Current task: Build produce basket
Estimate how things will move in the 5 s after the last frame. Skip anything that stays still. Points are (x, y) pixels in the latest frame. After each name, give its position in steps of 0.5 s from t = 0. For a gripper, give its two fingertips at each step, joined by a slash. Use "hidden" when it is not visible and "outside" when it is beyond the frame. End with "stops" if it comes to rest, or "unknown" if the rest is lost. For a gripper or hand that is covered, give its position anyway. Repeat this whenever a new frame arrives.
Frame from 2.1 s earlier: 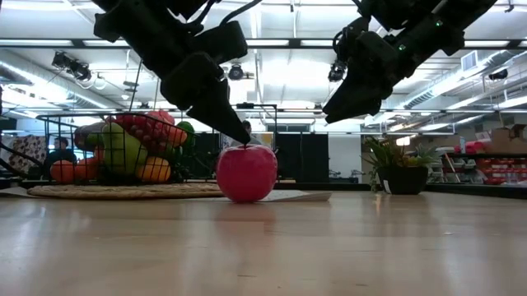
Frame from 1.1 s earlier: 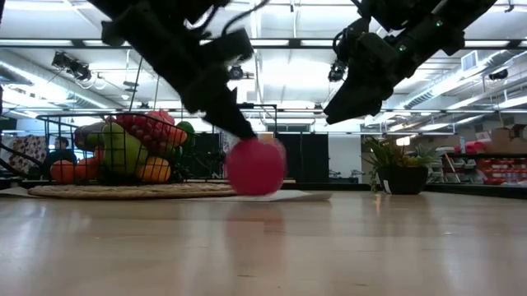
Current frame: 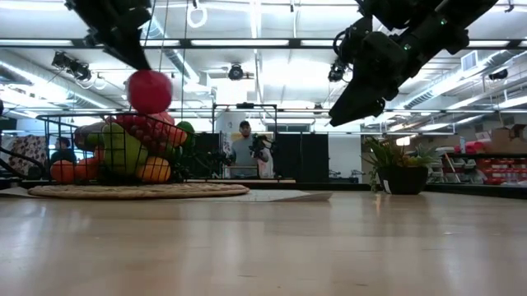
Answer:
red apple: (149, 91) (125, 101) (101, 111) (82, 118) stops
green lime: hidden hidden hidden hidden hidden hidden hidden hidden (525, 173) (477, 175) (367, 176)
robot's left gripper: (152, 73)/(152, 73) (118, 82)/(118, 82) (90, 84)/(90, 84) (91, 82)/(101, 87) (158, 60)/(168, 51) (223, 81)/(229, 74) (315, 75)/(319, 49) (322, 67)/(327, 38) (320, 72)/(326, 43) (312, 72)/(312, 38) (300, 82)/(289, 61)
robot's right gripper: (331, 116)/(332, 125) (332, 116)/(333, 125) (332, 116)/(332, 125) (333, 114)/(333, 124) (354, 96)/(348, 114) (506, 95)/(484, 125) outside outside outside outside/(512, 211) (462, 134)/(414, 211)

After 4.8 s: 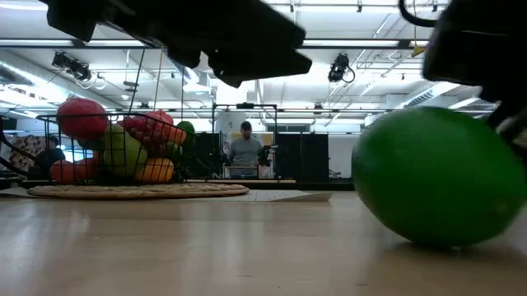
green lime: (439, 177) (260, 176) (268, 175) (297, 175) (249, 174) (228, 175) (210, 176) (205, 176) (192, 165) (178, 122) (161, 117)
robot's left gripper: (309, 64)/(301, 36) (292, 84)/(276, 61) (257, 136)/(254, 131) (267, 120)/(283, 127) (276, 144)/(276, 146) (254, 158)/(241, 156) (246, 166)/(231, 170) (226, 175)/(208, 180) (211, 182)/(196, 189) (201, 107)/(196, 112) (143, 93)/(149, 104)
robot's right gripper: outside/(465, 215) (366, 165)/(348, 220) (345, 156)/(327, 203) (379, 196)/(361, 217) (358, 181)/(356, 183) (365, 194)/(362, 192) (366, 194)/(363, 192) (366, 194)/(363, 192) (369, 195)/(365, 194) stops

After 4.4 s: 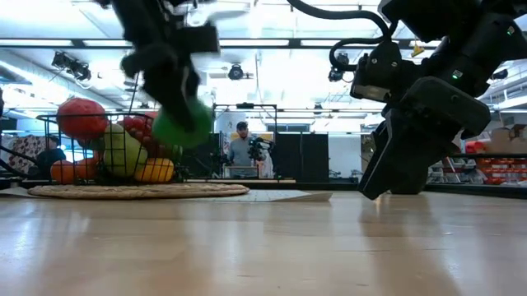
green lime: (181, 123) (164, 118) (147, 113) (130, 108) stops
robot's left gripper: (202, 132)/(193, 135) (151, 90)/(156, 100) (139, 100)/(147, 108) (149, 91)/(155, 100) (176, 69)/(188, 65) (155, 125)/(167, 123) (178, 78)/(179, 63) (159, 67)/(159, 67) (143, 43)/(143, 43) (149, 73)/(149, 73) (125, 67)/(125, 67)
robot's right gripper: (369, 195)/(363, 193) (371, 193)/(363, 192) (374, 195)/(363, 191) (360, 193)/(354, 188) (357, 193)/(353, 188) (371, 201)/(364, 193) (355, 149)/(355, 147) (374, 90)/(373, 96) (388, 108)/(388, 109) (390, 97)/(390, 97) (409, 82)/(409, 82)

